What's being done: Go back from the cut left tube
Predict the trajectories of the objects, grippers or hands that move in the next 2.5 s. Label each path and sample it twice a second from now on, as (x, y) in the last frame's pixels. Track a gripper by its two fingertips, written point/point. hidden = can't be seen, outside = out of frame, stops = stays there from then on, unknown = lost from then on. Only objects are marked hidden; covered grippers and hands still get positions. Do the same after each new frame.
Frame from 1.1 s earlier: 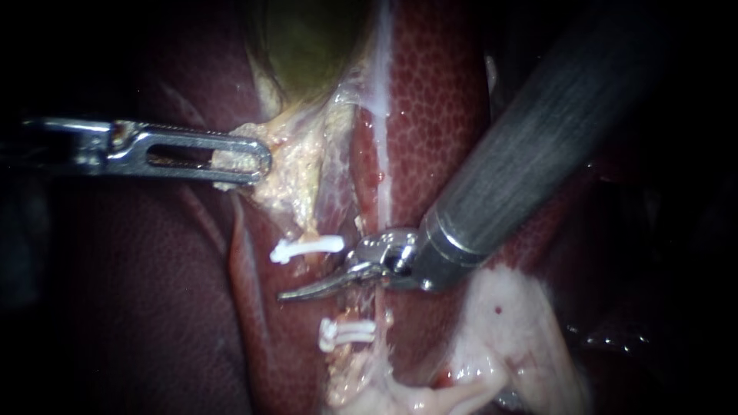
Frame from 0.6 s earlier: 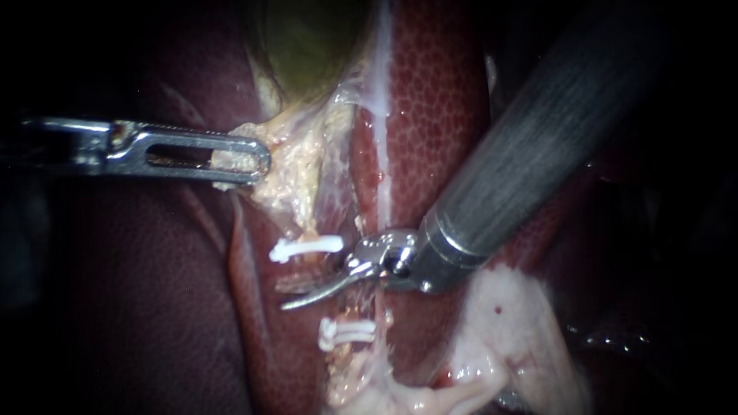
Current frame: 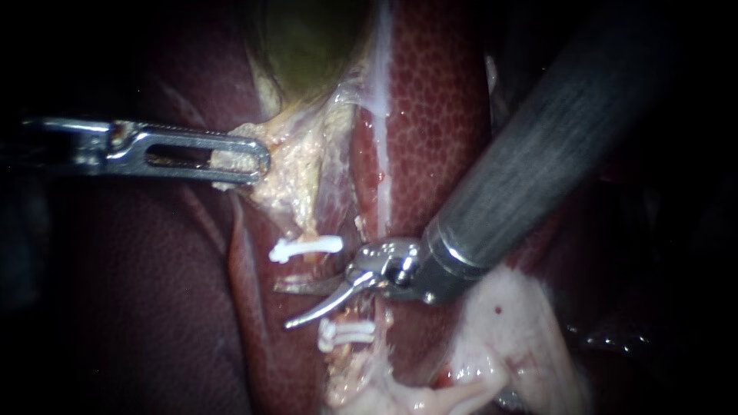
cut duct with single white clip: (295, 194) (293, 195) (292, 195) (298, 194) (318, 193) (332, 193)
left gripper: (269, 164)/(265, 157) (266, 165)/(263, 158) (265, 165)/(262, 158) (275, 168)/(271, 161) (303, 177)/(300, 170) (324, 183)/(321, 175)
right gripper: (273, 287)/(286, 326) (324, 286)/(339, 339) (414, 211)/(429, 267) (441, 195)/(461, 257) stops

